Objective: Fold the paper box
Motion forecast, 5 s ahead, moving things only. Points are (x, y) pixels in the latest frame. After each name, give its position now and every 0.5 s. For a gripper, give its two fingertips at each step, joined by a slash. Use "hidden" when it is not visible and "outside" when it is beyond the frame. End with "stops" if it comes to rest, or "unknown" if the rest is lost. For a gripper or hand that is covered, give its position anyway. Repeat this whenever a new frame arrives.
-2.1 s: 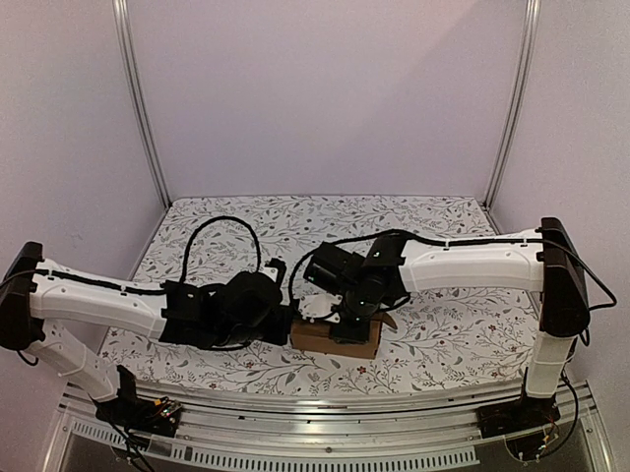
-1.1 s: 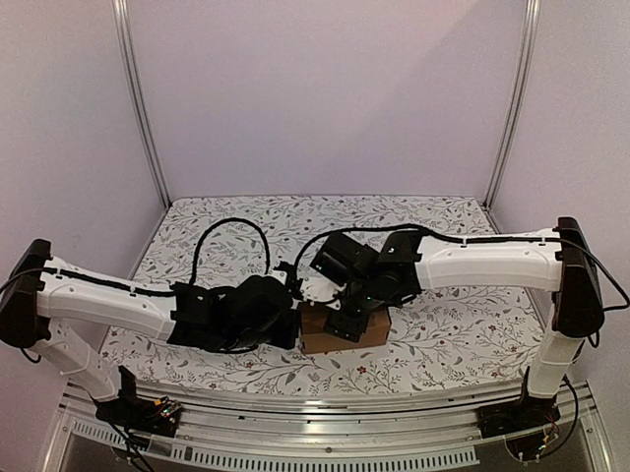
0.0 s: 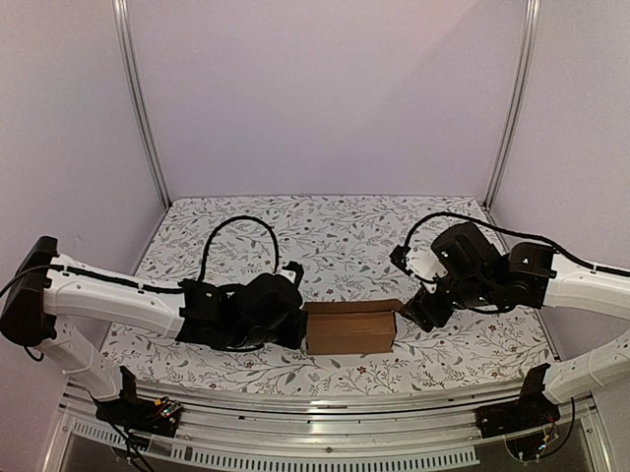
robot's right gripper: (402, 311)/(422, 285) (401, 306)/(414, 293) (396, 309)/(403, 302) (402, 315)/(407, 311) (404, 312)/(407, 310) (402, 314)/(403, 314) (402, 315)/(402, 314) (398, 313)/(398, 313) (395, 314)/(395, 314) (397, 314)/(397, 314) (403, 316)/(403, 316)

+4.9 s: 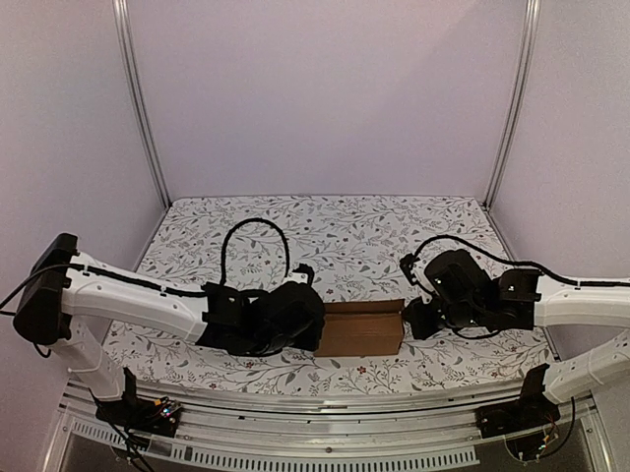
brown paper box: (359, 329) (361, 329) (363, 329) (365, 328) (365, 327) (364, 327) (366, 327) (370, 329) (372, 329) (374, 329) (378, 332)
robot's left gripper: (314, 326)/(314, 326) (319, 327)/(319, 327) (319, 329)/(319, 329) (318, 329)/(319, 329) (318, 329)/(318, 329) (317, 329)/(318, 329) (315, 328)/(316, 329) (320, 327)/(320, 327) (322, 327)/(322, 327) (321, 327)/(321, 327) (327, 327)/(328, 327)
robot's right gripper: (402, 315)/(402, 315) (405, 315)/(405, 315) (406, 313)/(406, 313) (402, 313)/(402, 313) (400, 312)/(400, 312) (400, 310)/(400, 310) (402, 309)/(402, 309) (408, 314)/(409, 314) (412, 314)/(412, 314) (411, 312)/(411, 312) (414, 317)/(429, 321)

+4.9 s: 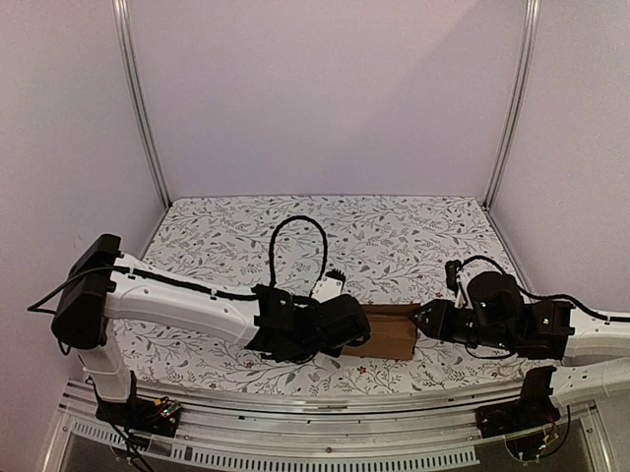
brown paper box: (377, 331) (381, 334) (381, 334) (379, 334) (378, 336) (374, 338) (367, 337) (364, 345) (353, 345) (341, 341) (339, 342)
robot's left gripper: (326, 327)/(326, 327) (328, 326)/(329, 327) (328, 327)/(329, 327) (327, 327)/(327, 327) (328, 328)/(328, 328) (311, 327)/(328, 333) (298, 348)/(324, 363) (279, 337)/(307, 363) (290, 330)/(303, 367) (293, 330)/(304, 370) (298, 340)/(302, 360)
robot's right gripper: (409, 314)/(419, 318) (425, 309)/(449, 303) (392, 339)/(411, 299) (384, 351)/(394, 312) (387, 343)/(393, 322) (387, 346)/(392, 326) (384, 345)/(388, 325) (383, 344)/(386, 324) (381, 358)/(378, 336) (367, 350)/(363, 329) (366, 351)/(362, 331)

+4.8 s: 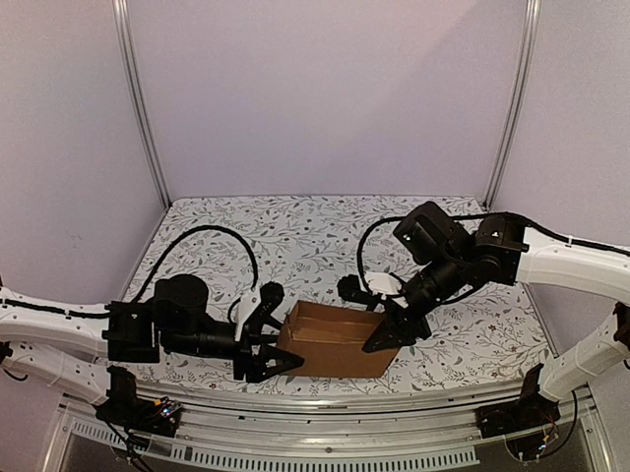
brown paper box: (339, 341) (340, 345) (341, 349) (341, 349) (341, 353) (341, 349) (341, 341) (335, 325) (331, 326) (328, 328) (326, 331)
robot's left gripper: (296, 336)/(303, 361) (298, 341)/(303, 362) (300, 346)/(306, 366) (301, 347)/(306, 366) (301, 347)/(306, 366) (301, 347)/(307, 365) (300, 335)/(307, 354) (291, 320)/(298, 340) (282, 320)/(286, 341) (282, 323)/(286, 344) (283, 327)/(288, 349)
robot's right gripper: (365, 349)/(361, 329) (366, 355)/(362, 328) (361, 324)/(363, 286) (323, 281)/(325, 276) (303, 309)/(304, 305) (299, 318)/(300, 314) (367, 277)/(379, 255) (417, 316)/(427, 299) (409, 311)/(416, 297) (397, 300)/(399, 295) (392, 296)/(398, 283)

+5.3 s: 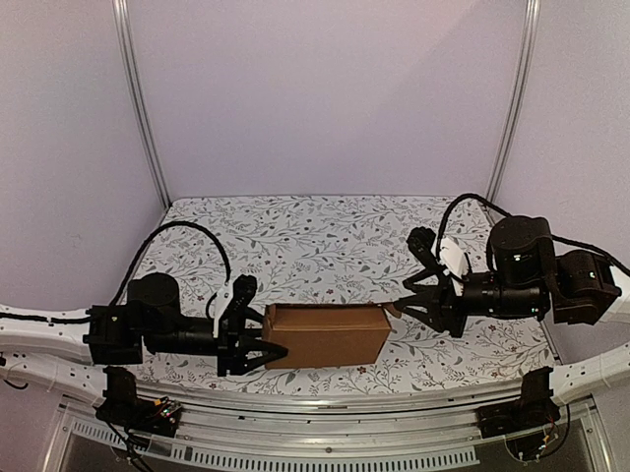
brown paper box: (325, 335) (325, 334) (325, 333) (327, 328) (328, 324) (326, 323) (324, 322) (316, 320) (309, 319) stops
robot's left gripper: (282, 329)/(286, 351) (280, 327)/(284, 350) (280, 328)/(284, 350) (287, 330)/(293, 351) (286, 323)/(294, 346) (286, 325)/(295, 347) (284, 326)/(294, 348) (275, 324)/(284, 346) (267, 323)/(276, 345) stops
robot's right gripper: (395, 303)/(403, 284) (395, 310)/(401, 298) (390, 308)/(392, 304) (390, 306)/(390, 306) (385, 301)/(385, 301) (379, 300)/(379, 300) (375, 300)/(375, 300) (367, 296)/(368, 296) (361, 295)/(362, 295) (361, 293)/(361, 293) (363, 299)/(363, 299)

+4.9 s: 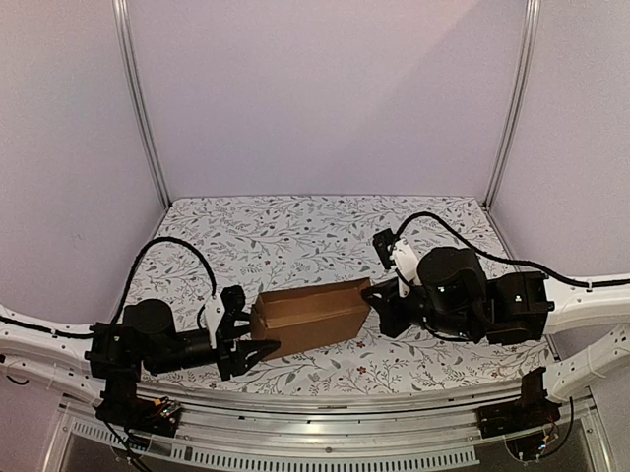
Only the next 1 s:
brown paper box: (310, 319) (314, 325) (329, 332)
robot's left gripper: (268, 319)/(278, 340) (269, 322)/(279, 343) (289, 329)/(299, 349)
robot's right gripper: (362, 296)/(362, 296) (366, 307)/(366, 307) (380, 314)/(381, 314)

